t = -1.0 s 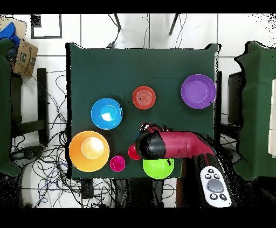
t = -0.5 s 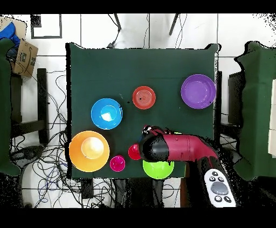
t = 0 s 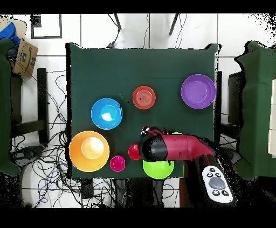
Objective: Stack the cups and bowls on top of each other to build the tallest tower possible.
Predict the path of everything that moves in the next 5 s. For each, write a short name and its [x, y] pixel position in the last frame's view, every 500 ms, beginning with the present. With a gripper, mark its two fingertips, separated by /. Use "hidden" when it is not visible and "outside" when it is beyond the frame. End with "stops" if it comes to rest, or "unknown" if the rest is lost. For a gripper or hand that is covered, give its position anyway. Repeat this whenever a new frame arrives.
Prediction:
gripper: [152, 128]/[161, 130] [148, 128]/[157, 130] [145, 128]/[153, 130] [142, 127]/[151, 129] [142, 124]/[150, 125] [142, 123]/[150, 124] [145, 127]/[153, 129] [150, 131]/[158, 132] [152, 131]/[160, 133] [153, 133]/[161, 135] [149, 135]/[157, 137]

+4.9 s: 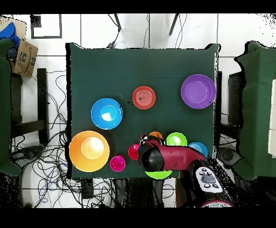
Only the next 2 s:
gripper: [150, 135]/[158, 137] [148, 137]/[156, 139] [146, 139]/[154, 141] [145, 141]/[153, 143] [143, 138]/[151, 140]

